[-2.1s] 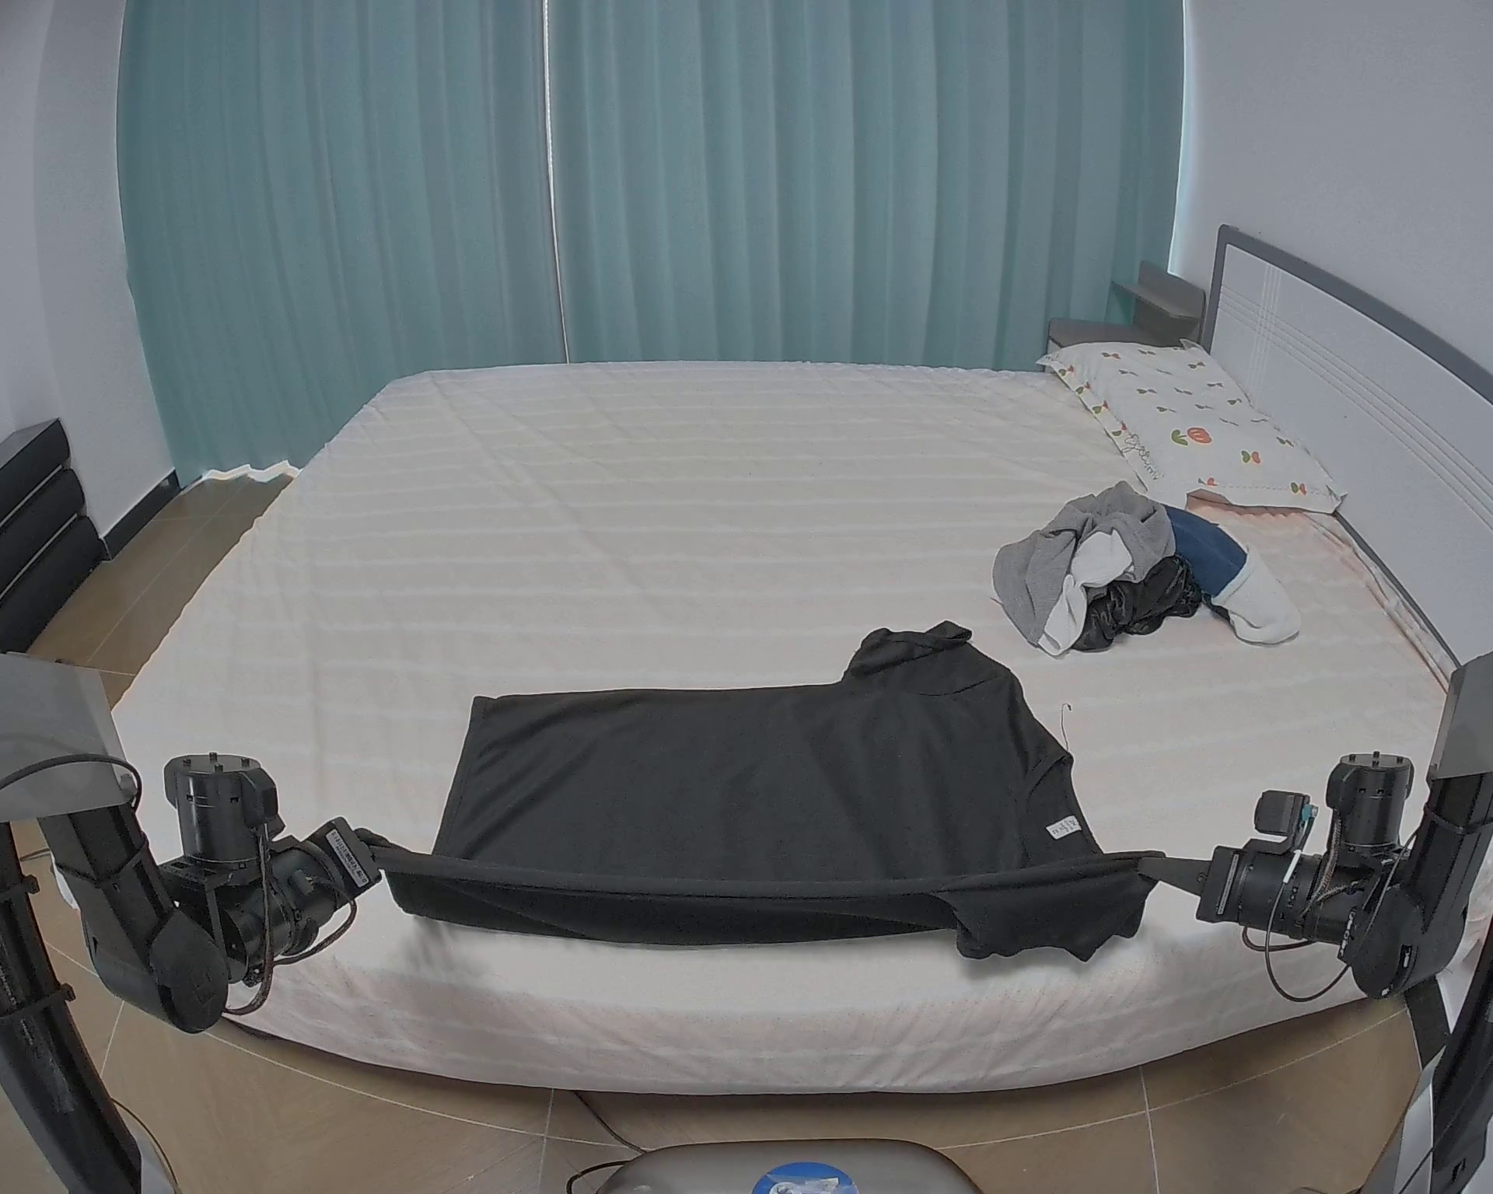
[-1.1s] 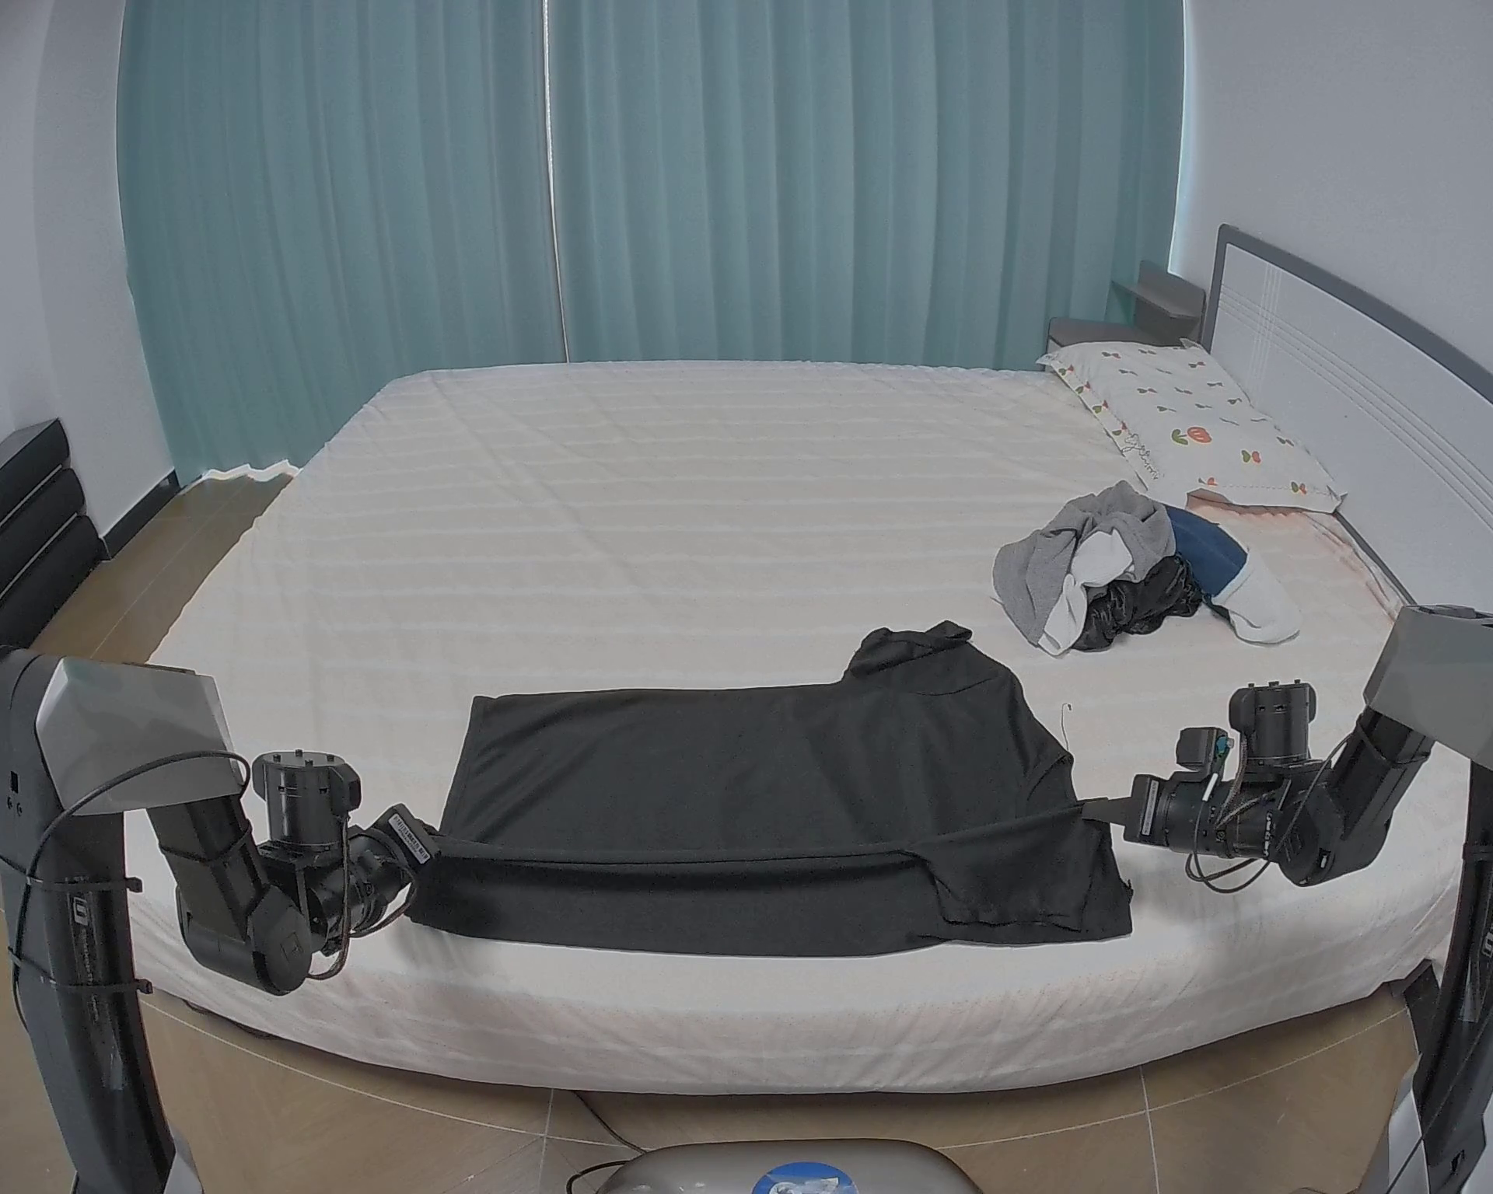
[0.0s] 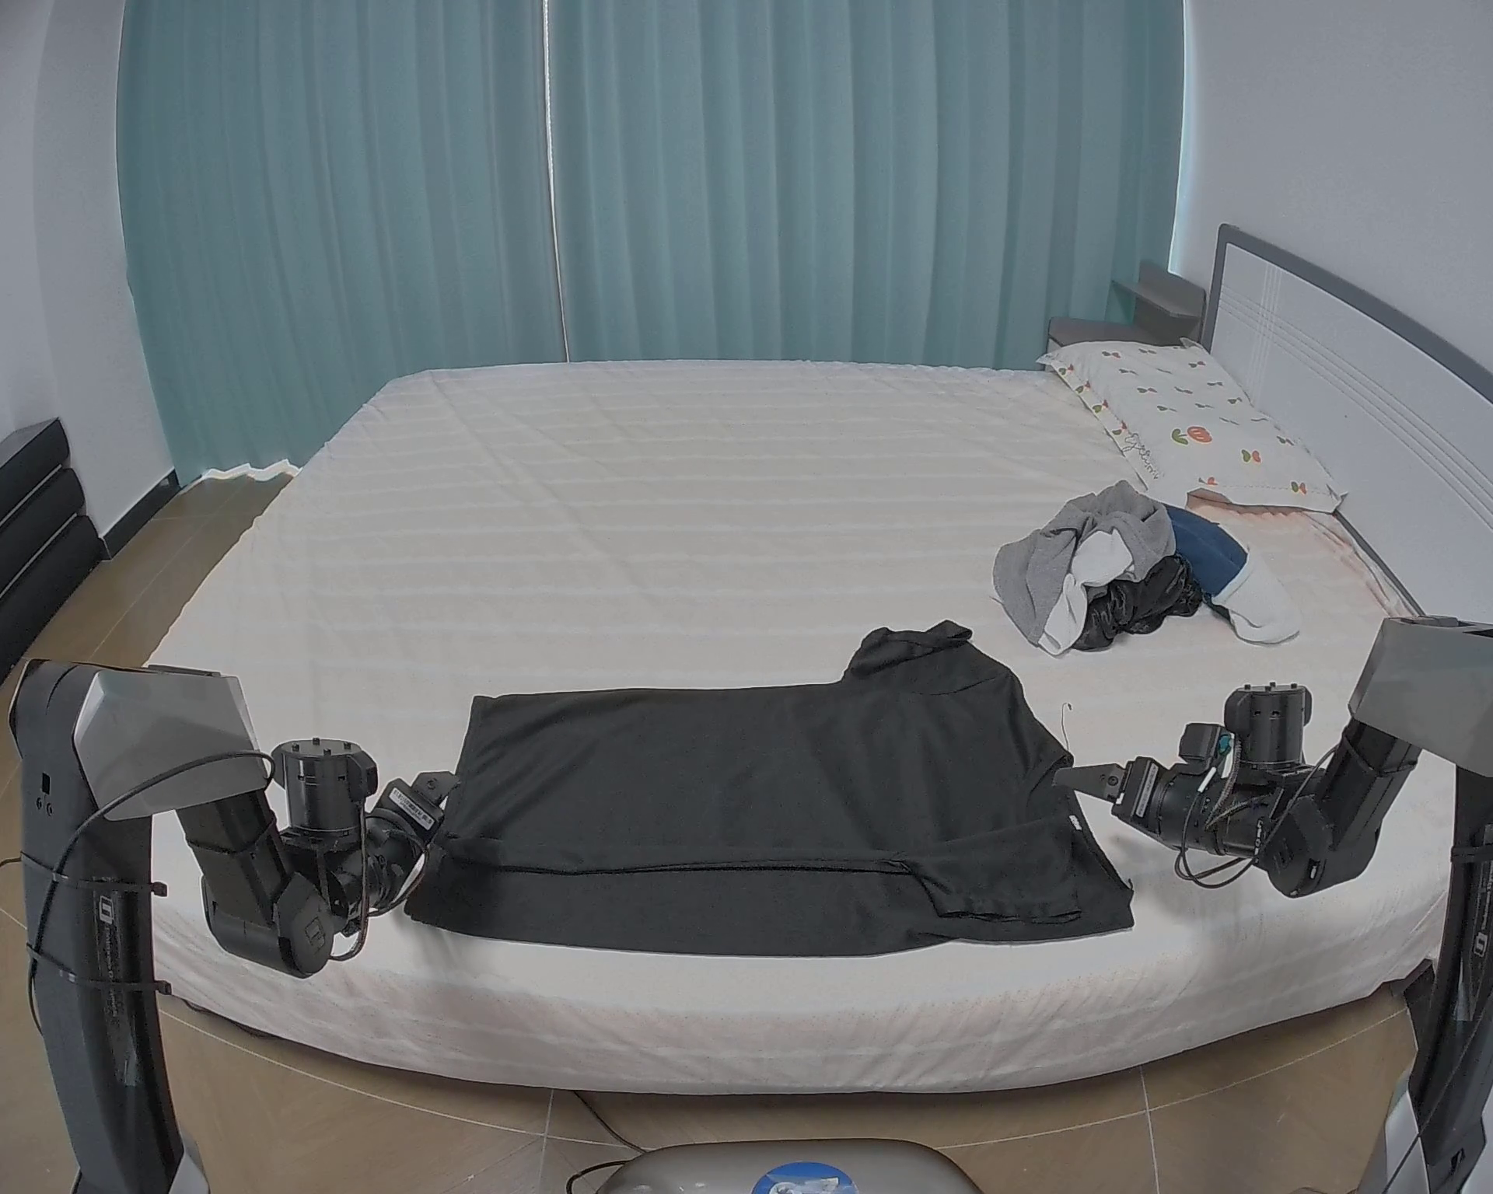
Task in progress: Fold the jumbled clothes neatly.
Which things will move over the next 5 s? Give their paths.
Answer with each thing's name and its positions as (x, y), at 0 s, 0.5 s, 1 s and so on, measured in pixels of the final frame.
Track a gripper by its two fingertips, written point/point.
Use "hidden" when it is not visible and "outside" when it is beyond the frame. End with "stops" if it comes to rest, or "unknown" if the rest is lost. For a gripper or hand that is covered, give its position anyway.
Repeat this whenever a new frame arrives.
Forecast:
black T-shirt: (781, 814) (781, 814) (781, 826) (784, 856) stops
robot's left gripper: (403, 854)/(451, 780) (412, 884)/(452, 804) (403, 883)/(441, 800) (409, 894)/(458, 819) (418, 909)/(479, 845) (447, 902)/(515, 842) (412, 850)/(469, 783) (410, 879)/(463, 811) (386, 876)/(434, 804) stops
robot's right gripper: (1061, 771)/(1117, 804) (1104, 795)/(1151, 859) (1099, 812)/(1140, 872) (1072, 868)/(1117, 923) (1070, 873)/(1116, 927) (1068, 876)/(1114, 929) (1066, 878)/(1112, 931) (1067, 866)/(1115, 916) (1043, 850)/(1098, 886) (1040, 862)/(1075, 882) (1073, 854)/(1076, 855)

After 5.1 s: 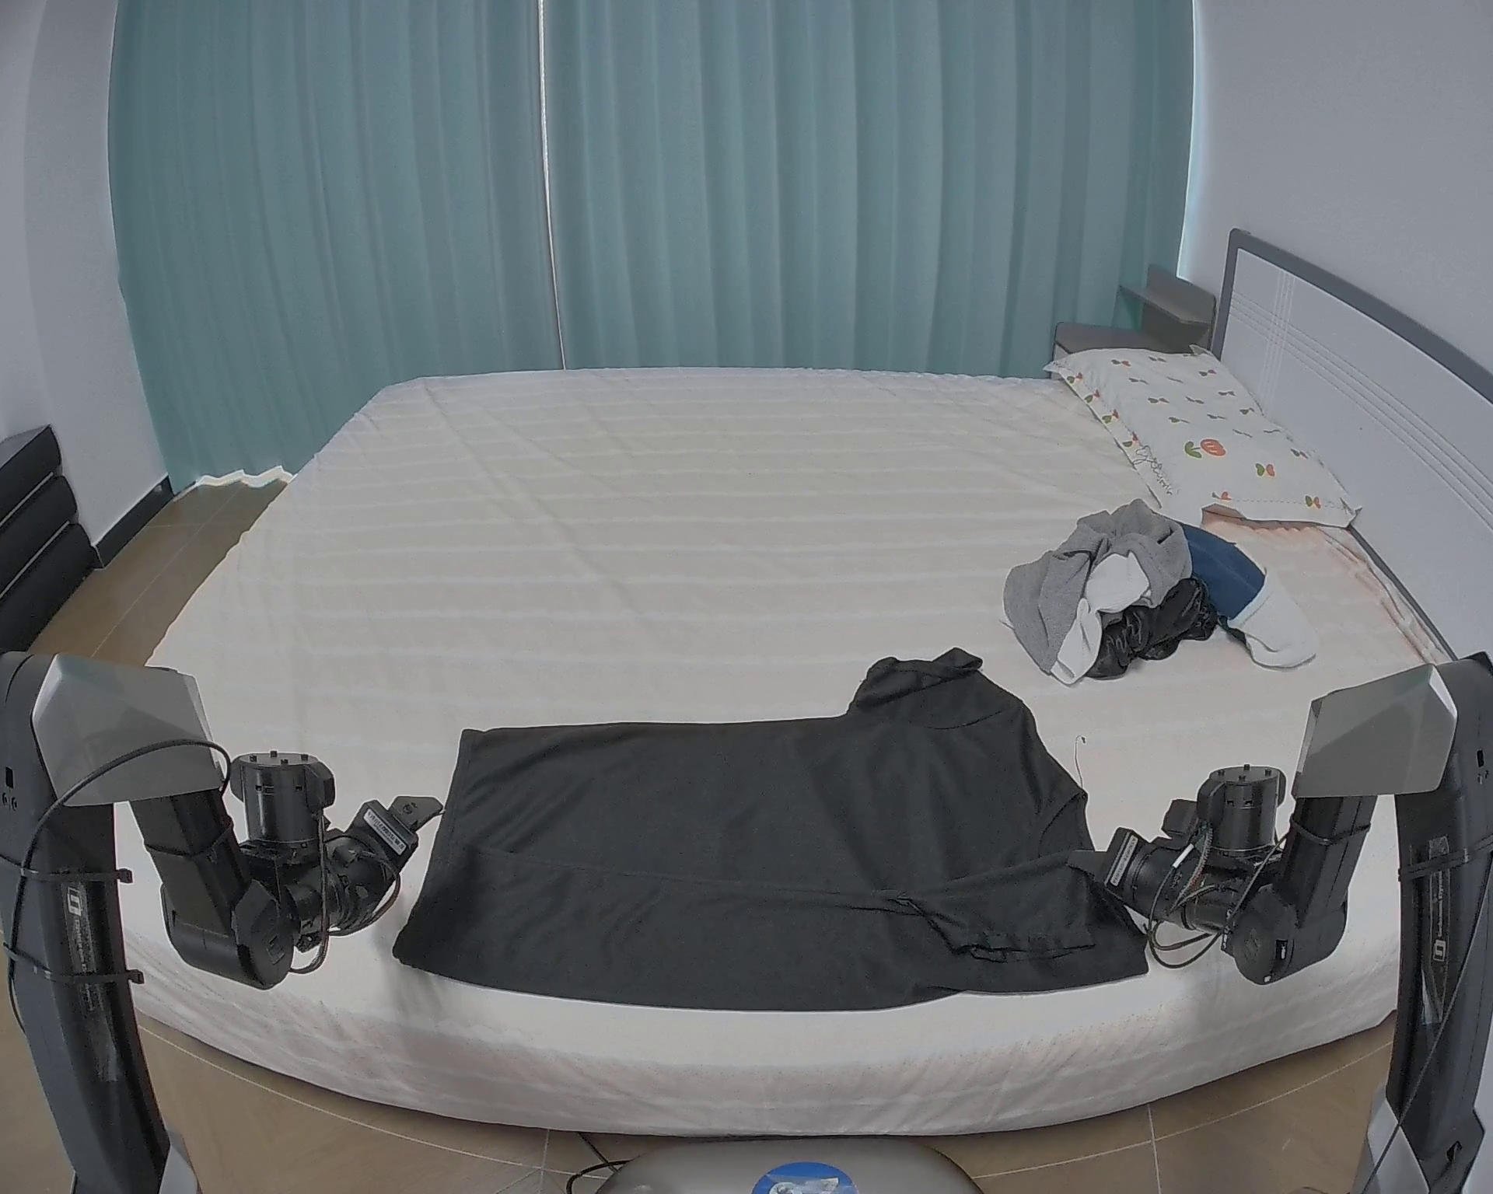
robot's right gripper: (1075, 851)/(1078, 853) (1056, 829)/(1099, 857) (1048, 853)/(1104, 894) (1003, 898)/(1067, 938) (982, 902)/(1046, 952) (977, 904)/(1042, 953) (977, 877)/(1040, 931) (976, 870)/(1037, 925) (976, 871)/(1038, 926) (1007, 899)/(1011, 902) (1015, 901)/(1018, 904)

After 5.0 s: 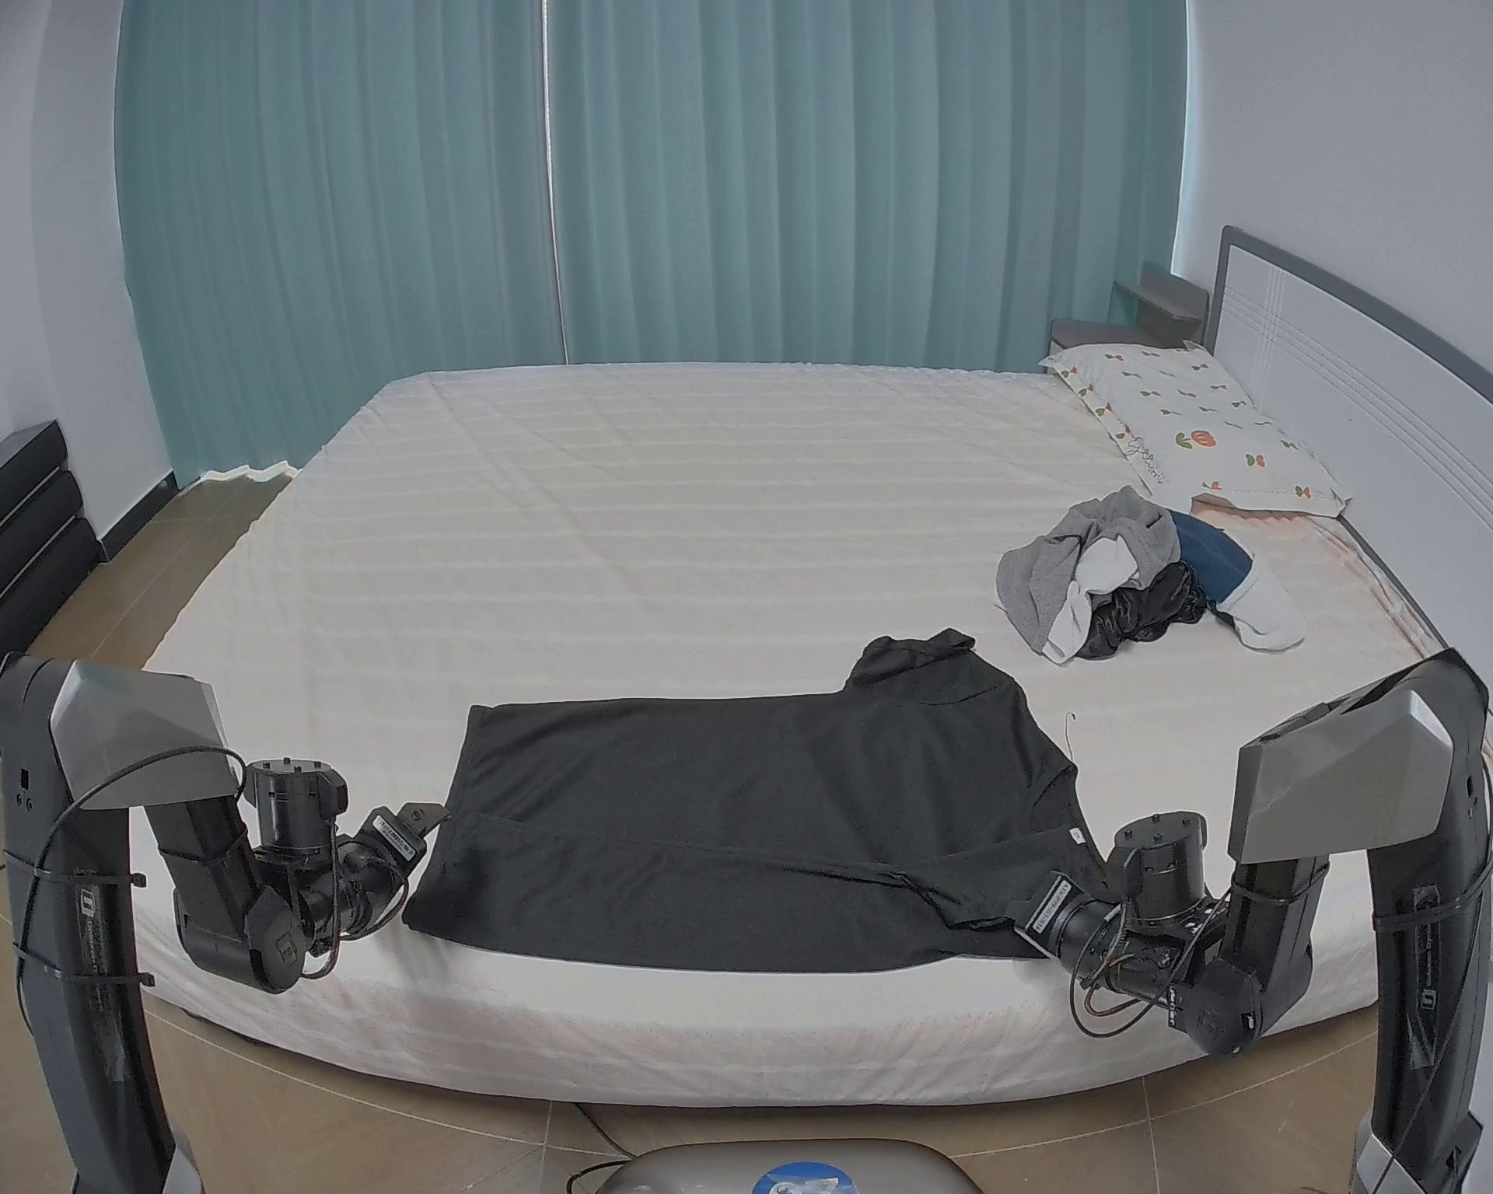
black T-shirt: (781, 826) (781, 826) (781, 826) (781, 826) (782, 827) (783, 835) (783, 843) (784, 883) (786, 903) stops
robot's left gripper: (390, 881)/(442, 811) (390, 880)/(441, 811) (390, 881)/(441, 811) (390, 881)/(442, 811) (390, 881)/(442, 811) (390, 881)/(441, 811) (389, 880)/(439, 810) (391, 875)/(440, 804) (432, 847)/(485, 782) (428, 881)/(495, 832) (436, 884)/(453, 873)
robot's right gripper: (1015, 901)/(1018, 904) (1017, 909)/(1026, 916) (1021, 868)/(1086, 917) (1028, 821)/(1086, 869) (1050, 829)/(1053, 832) (1047, 814)/(1070, 836) (1074, 796)/(1125, 850) (1096, 775)/(1144, 832) (1073, 801)/(1123, 855) stops

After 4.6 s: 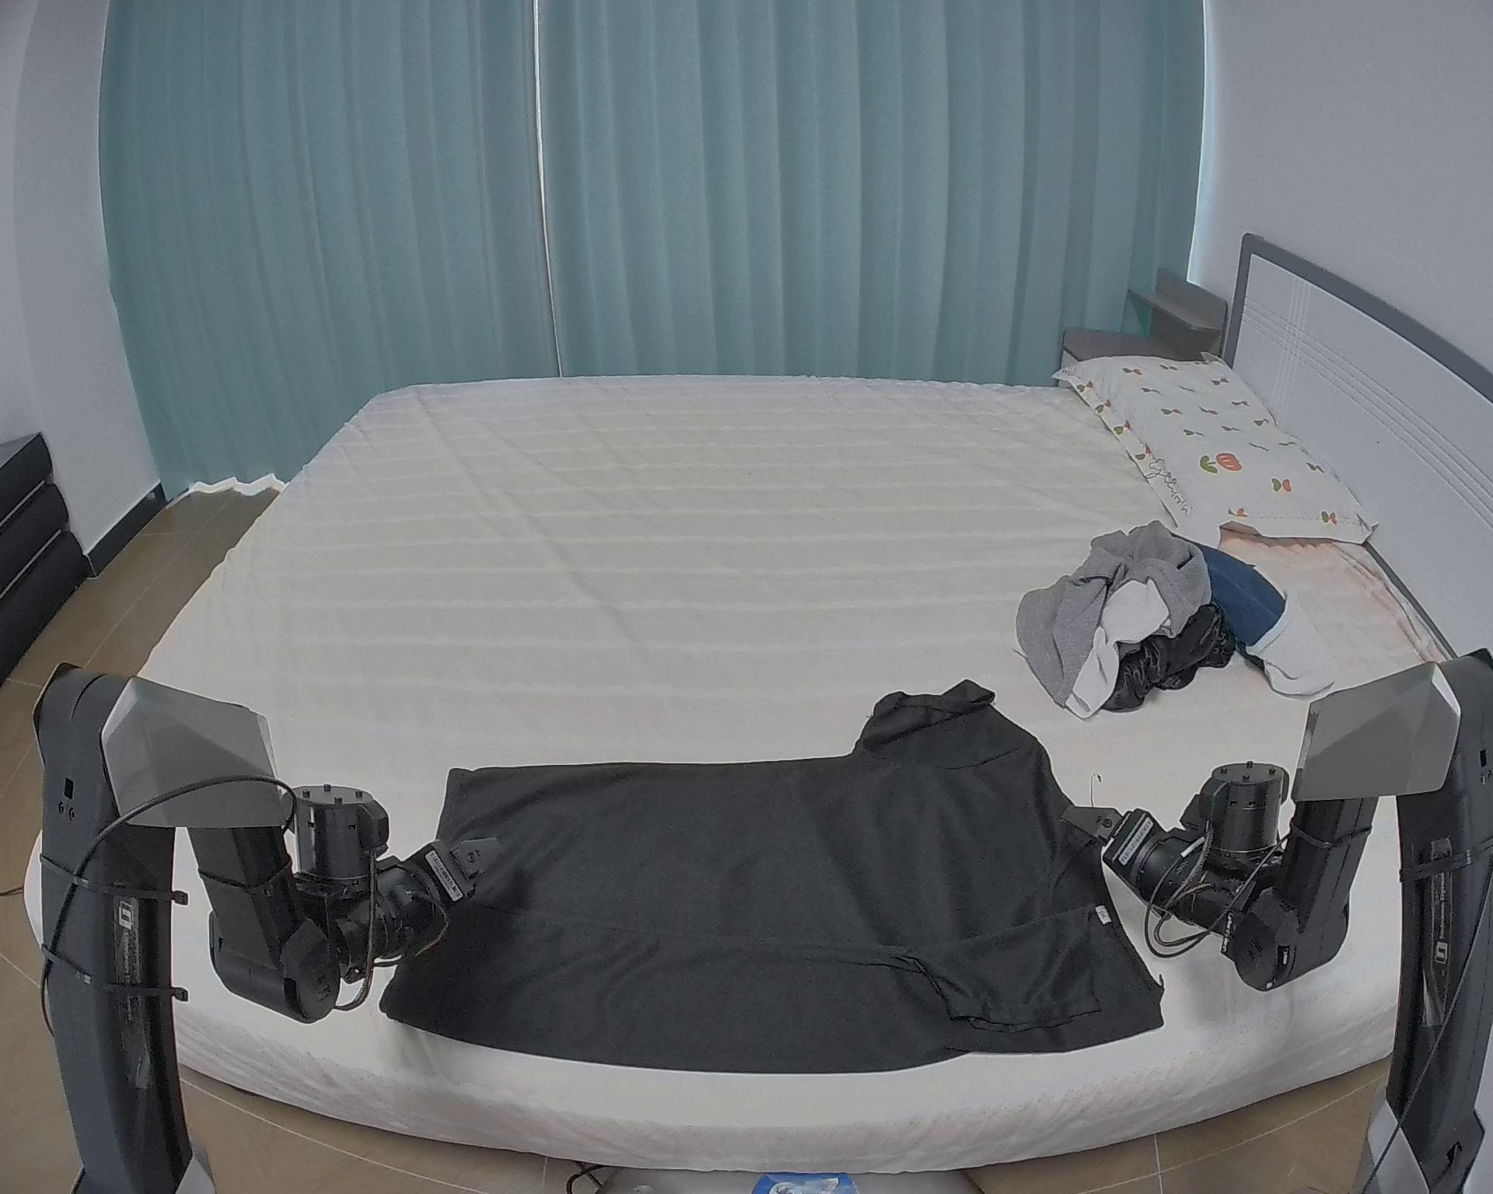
robot's left gripper: (427, 890)/(496, 844) (434, 887)/(439, 885) (413, 895)/(418, 892) (412, 889)/(417, 886) (413, 888)/(417, 885) (412, 890)/(417, 887) (397, 887)/(401, 884) (374, 911)/(379, 908) (369, 897)/(374, 894) (395, 911)/(400, 908) (407, 920)/(412, 917)
robot's right gripper: (1072, 807)/(1122, 860) (1072, 810)/(1123, 863) (1073, 806)/(1124, 858) (1052, 828)/(1107, 864) (1035, 885)/(1097, 898) (1069, 900)/(1072, 900) (1072, 885)/(1075, 886) (1090, 875)/(1093, 876) (1096, 868)/(1100, 870) (1082, 865)/(1085, 867) (1073, 874)/(1076, 876)

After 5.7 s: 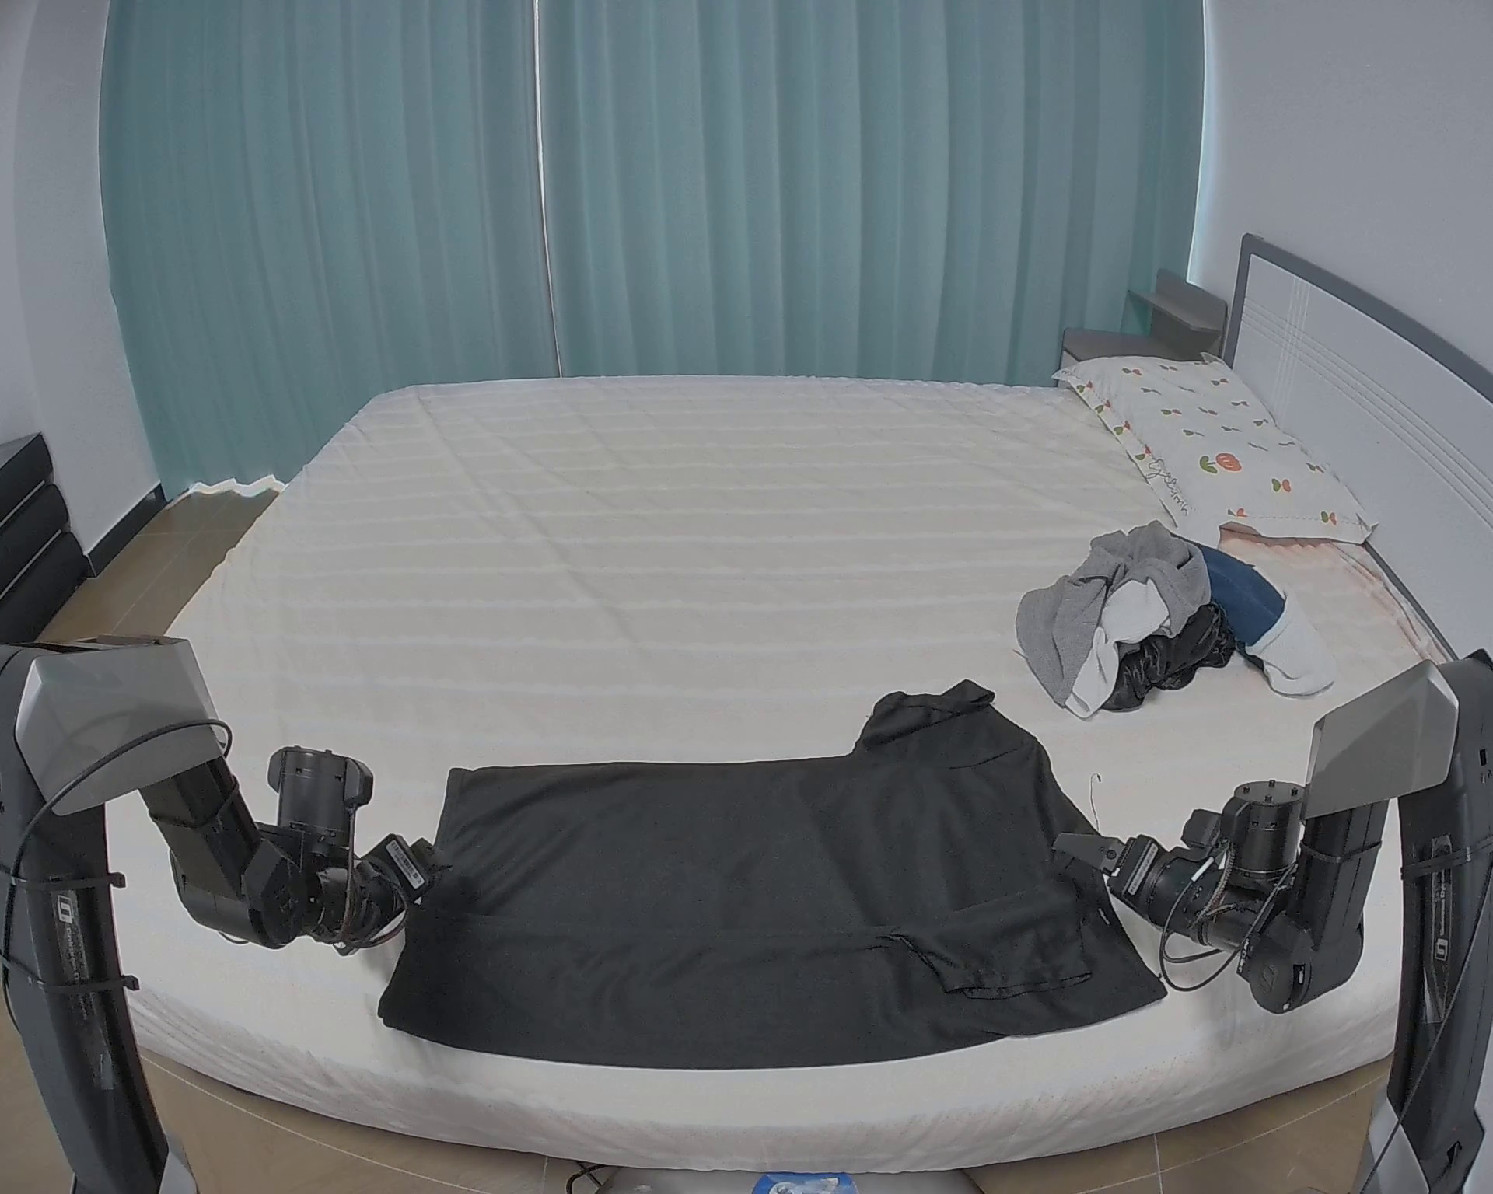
black T-shirt: (786, 900) (786, 926) (786, 930) (786, 929) stops
robot's left gripper: (376, 923)/(446, 864) (376, 899)/(437, 831) (384, 820)/(441, 750) (413, 785)/(477, 733) (431, 809)/(497, 762) (461, 776)/(465, 773) (451, 781)/(455, 778) (447, 789)/(450, 787) (446, 790)/(450, 787) (439, 781)/(442, 778) (422, 761)/(426, 758)
robot's right gripper: (1063, 834)/(1113, 874) (1062, 834)/(1110, 877) (1065, 837)/(1112, 880) (1062, 841)/(1110, 884) (1060, 844)/(1108, 887) (1060, 839)/(1109, 881) (1046, 789)/(1103, 829) (1012, 726)/(1077, 758) (1024, 747)/(1037, 753) (1049, 728)/(1052, 730) (1057, 724)/(1061, 726)

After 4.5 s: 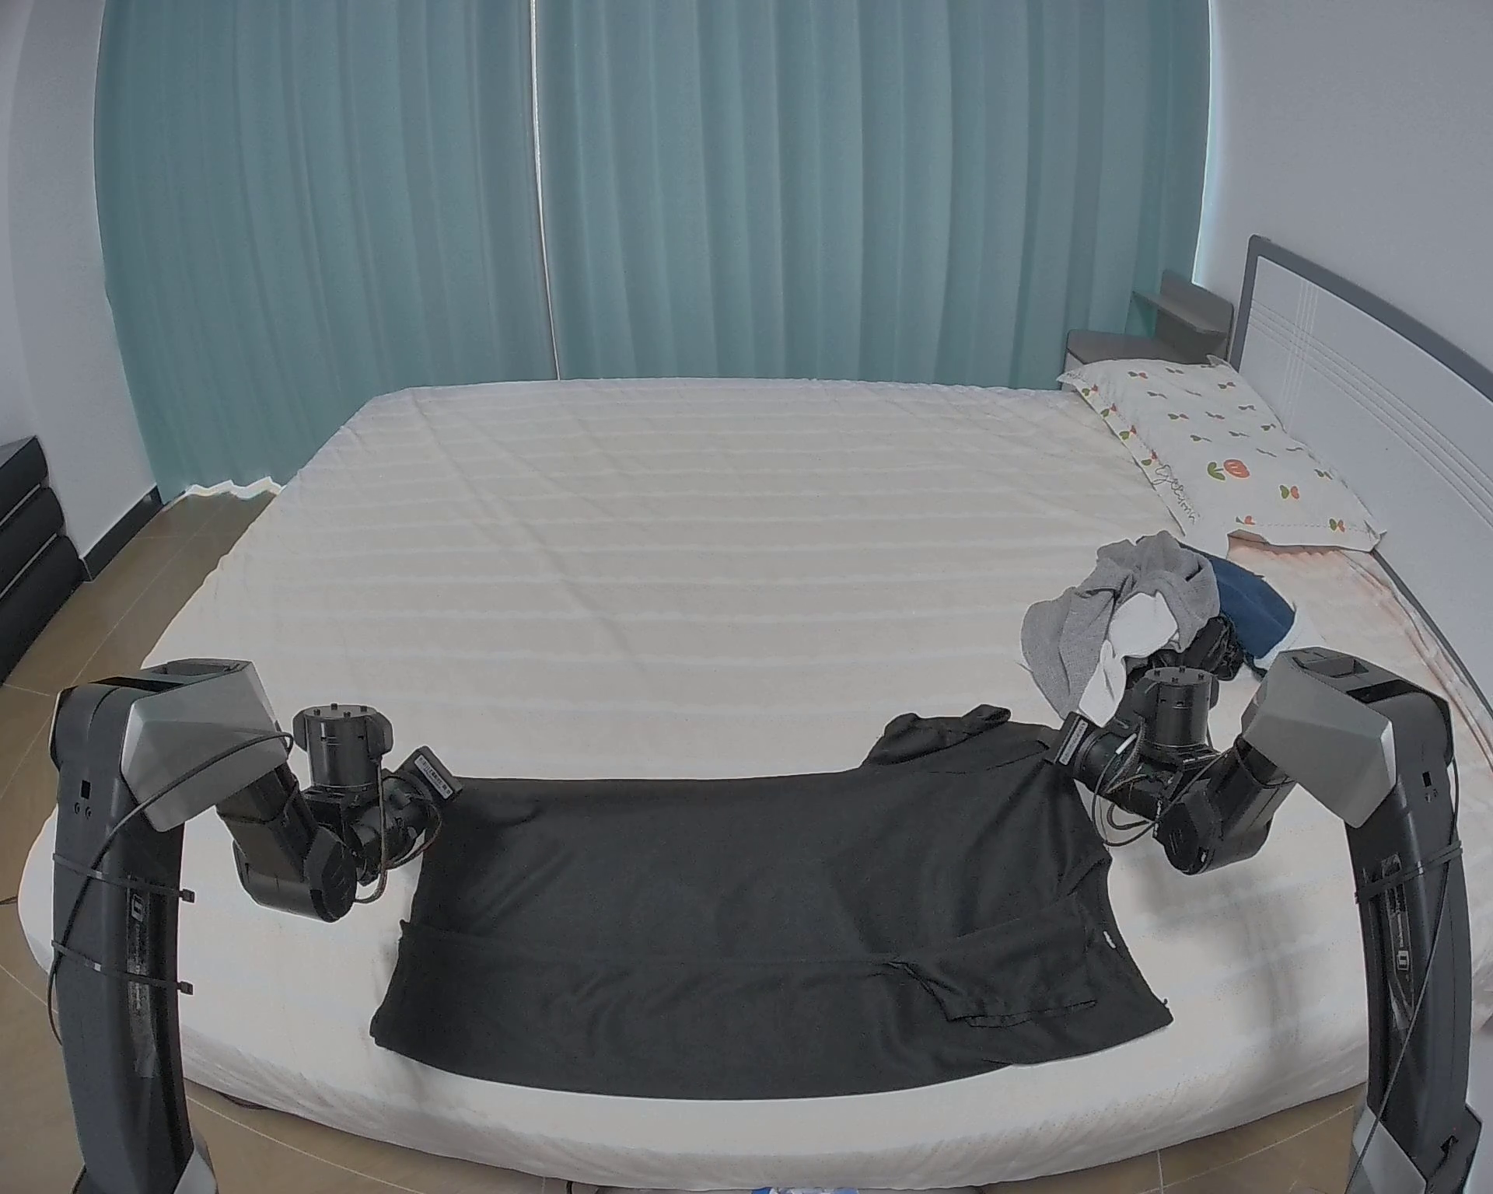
black T-shirt: (786, 923) (781, 919) (777, 926) (775, 952) (775, 974) (775, 979) (775, 979) (775, 979) (774, 971) (773, 951) (773, 931)
robot's left gripper: (439, 781)/(442, 778) (422, 761)/(426, 758) (419, 773)/(422, 770) (413, 808)/(417, 805) (407, 882)/(411, 882) (408, 912)/(412, 912) (377, 912)/(450, 917) (374, 892)/(441, 875) (389, 886)/(456, 849) (384, 946)/(454, 911) (393, 912)/(459, 871)
robot's right gripper: (1049, 728)/(1052, 730) (1057, 724)/(1061, 726) (1068, 747)/(1072, 749) (1086, 804)/(1089, 806) (1102, 869)/(1106, 869) (1107, 905)/(1110, 905) (1088, 900)/(1136, 908) (1100, 845)/(1150, 873) (1105, 819)/(1157, 852) (1105, 907)/(1158, 929) (1093, 896)/(1146, 916)

